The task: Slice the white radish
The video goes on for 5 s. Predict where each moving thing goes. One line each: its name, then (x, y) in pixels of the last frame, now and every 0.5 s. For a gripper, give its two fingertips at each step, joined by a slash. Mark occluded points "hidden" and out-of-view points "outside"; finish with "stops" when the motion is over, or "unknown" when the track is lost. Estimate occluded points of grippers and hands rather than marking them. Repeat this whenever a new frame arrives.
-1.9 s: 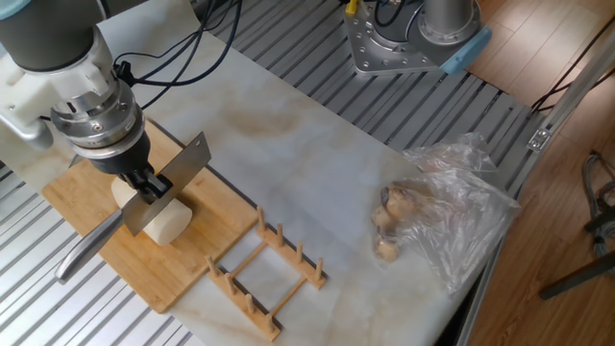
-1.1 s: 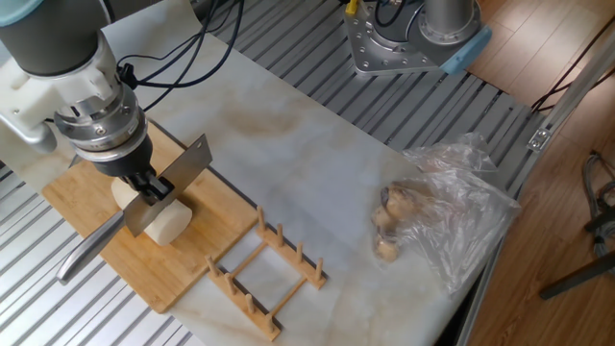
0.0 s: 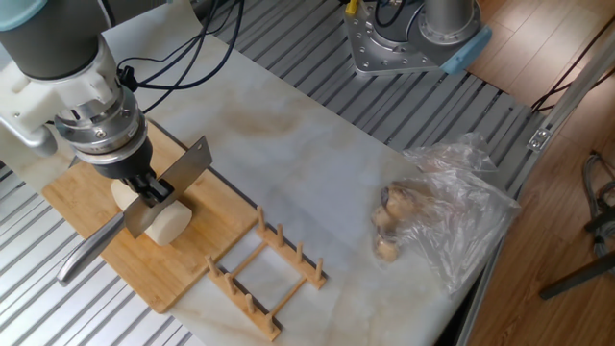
gripper: (153, 200)/(152, 199) (152, 201)/(152, 200) (152, 201)/(152, 201) (153, 202)/(152, 202) (153, 203)/(152, 203) (153, 204)/(152, 204) (153, 206)/(152, 206) (153, 208)/(153, 207) (153, 209)/(153, 209) stops

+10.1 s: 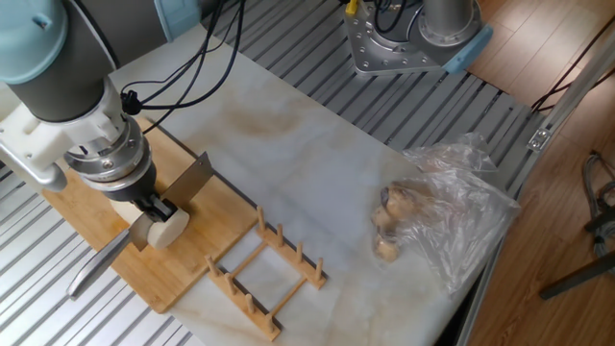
steel cleaver: (147, 221) (145, 222) (136, 230) (135, 232) (135, 232) (135, 232) (135, 232) (135, 232) stops
round white radish slice: (168, 227) (166, 228) (158, 236) (157, 237) (157, 237) (157, 237) (157, 237) (157, 237) (159, 235) (161, 233) (163, 232)
gripper: (160, 216)/(155, 212) (163, 217)/(151, 208) (162, 215)/(151, 207) (151, 216)/(141, 208) (144, 219)/(135, 213) (140, 221)/(138, 219) (140, 220)/(139, 220) (144, 215)/(143, 214) (152, 217)/(151, 217) (156, 215)/(155, 215) (160, 216)/(159, 216)

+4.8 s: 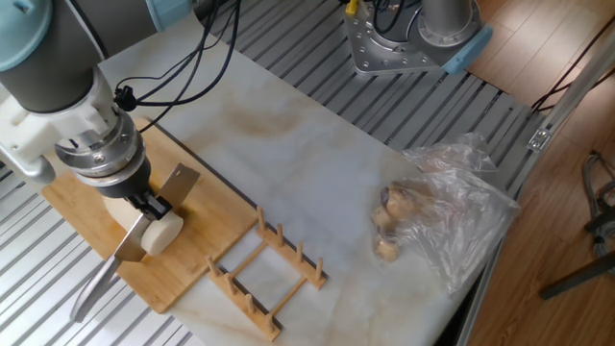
steel cleaver: (138, 229) (140, 228) (141, 228) (143, 227) (147, 229) (150, 231) (153, 231) stops
white radish: (134, 209) (136, 207) (138, 207) (140, 205) (145, 207) stops
round white radish slice: (161, 233) (164, 231) (166, 230) (168, 229) (172, 231) (175, 233) stops
gripper: (157, 215)/(157, 215) (162, 218)/(161, 217) (169, 218)/(168, 217) (174, 215)/(172, 214) (174, 216)/(167, 210) (175, 216)/(167, 209) (181, 207)/(175, 203) (181, 202)/(180, 202) (185, 205)/(184, 205) stops

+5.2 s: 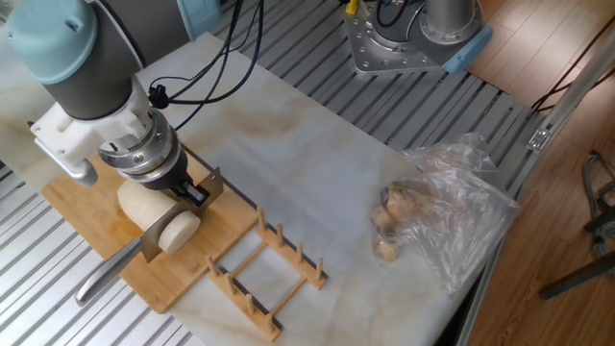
steel cleaver: (156, 231) (154, 232) (148, 237) (138, 243) stops
white radish: (149, 208) (148, 209) (145, 212) (136, 218) stops
round white radish slice: (179, 232) (178, 234) (173, 239) (165, 245) stops
gripper: (185, 211)/(184, 210) (185, 209)/(184, 208) (184, 211)/(184, 210) (182, 210)/(178, 208) (181, 213)/(174, 208) (179, 213)/(171, 208) (169, 217)/(156, 208) (155, 222)/(146, 215) (151, 233)/(142, 226) (145, 234)/(144, 233) (152, 235)/(152, 234)

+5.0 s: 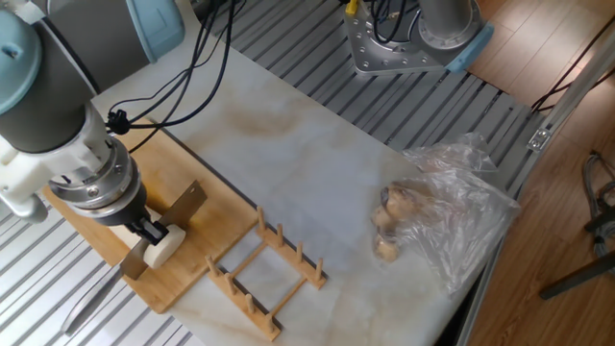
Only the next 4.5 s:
steel cleaver: (140, 246) (140, 246) (142, 245) (149, 244) (152, 241) (150, 238) (153, 235) (173, 230) (194, 236) (214, 246)
round white radish slice: (164, 246) (164, 246) (167, 244) (176, 250) (190, 261) (197, 266) stops
gripper: (152, 235)/(152, 234) (157, 233)/(156, 233) (162, 232)/(162, 231) (166, 229)/(166, 228) (163, 225)/(162, 224) (160, 221)/(160, 221) (161, 214)/(161, 214) (188, 208)/(187, 207) (217, 214)/(216, 213) (240, 221)/(240, 220)

